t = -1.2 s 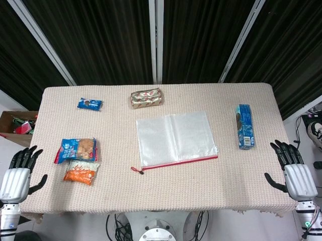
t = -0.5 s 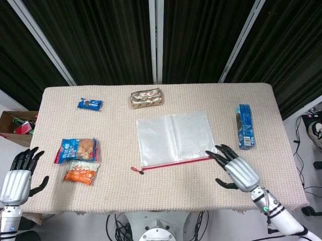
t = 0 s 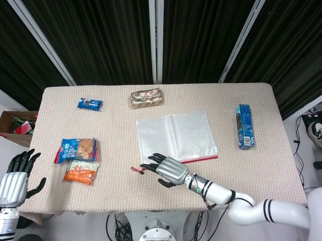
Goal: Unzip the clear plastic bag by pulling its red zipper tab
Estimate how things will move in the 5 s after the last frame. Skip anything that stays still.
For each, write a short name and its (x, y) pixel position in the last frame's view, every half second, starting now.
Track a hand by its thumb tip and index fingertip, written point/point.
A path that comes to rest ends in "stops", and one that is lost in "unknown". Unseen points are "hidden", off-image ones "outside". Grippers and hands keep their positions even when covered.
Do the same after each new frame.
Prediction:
left robot hand: (45, 178)/(40, 153) (44, 180)/(39, 155) (47, 179)/(43, 154) (47, 179)/(43, 155) (46, 180)/(42, 155) (45, 181)/(41, 156) (48, 179)/(44, 155) (84, 169)/(85, 147) (120, 165)/(125, 144) (141, 162)/(144, 144) (149, 161)/(151, 145)
right robot hand: (158, 180)/(140, 165) (148, 179)/(131, 165) (151, 189)/(132, 175) (146, 180)/(134, 173) (141, 177)/(134, 174) (140, 176)/(135, 173) (138, 175)/(133, 173) (139, 171)/(134, 168) (141, 164)/(137, 160) (143, 159)/(138, 154) (144, 156)/(139, 151)

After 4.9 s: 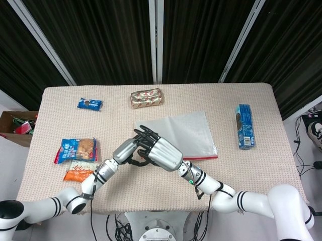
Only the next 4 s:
clear plastic bag with red zipper: (176, 137) (175, 137) (174, 138) (173, 139) (171, 140) (169, 139) (167, 138) (170, 138) (179, 140)
left robot hand: (149, 161)/(150, 144) (150, 161)/(152, 150) (150, 160)/(151, 154) (150, 160)/(151, 155) (149, 158)/(149, 154) (145, 154)/(145, 150) (138, 150)/(137, 147) (136, 151)/(135, 148) (133, 159)/(139, 138)
right robot hand: (143, 157)/(138, 152) (144, 156)/(139, 151) (147, 156)/(142, 151) (157, 158)/(153, 153) (163, 159)/(159, 154) (173, 159)/(170, 154) (199, 159)/(197, 154) (226, 161)/(224, 156) (230, 169)/(223, 146)

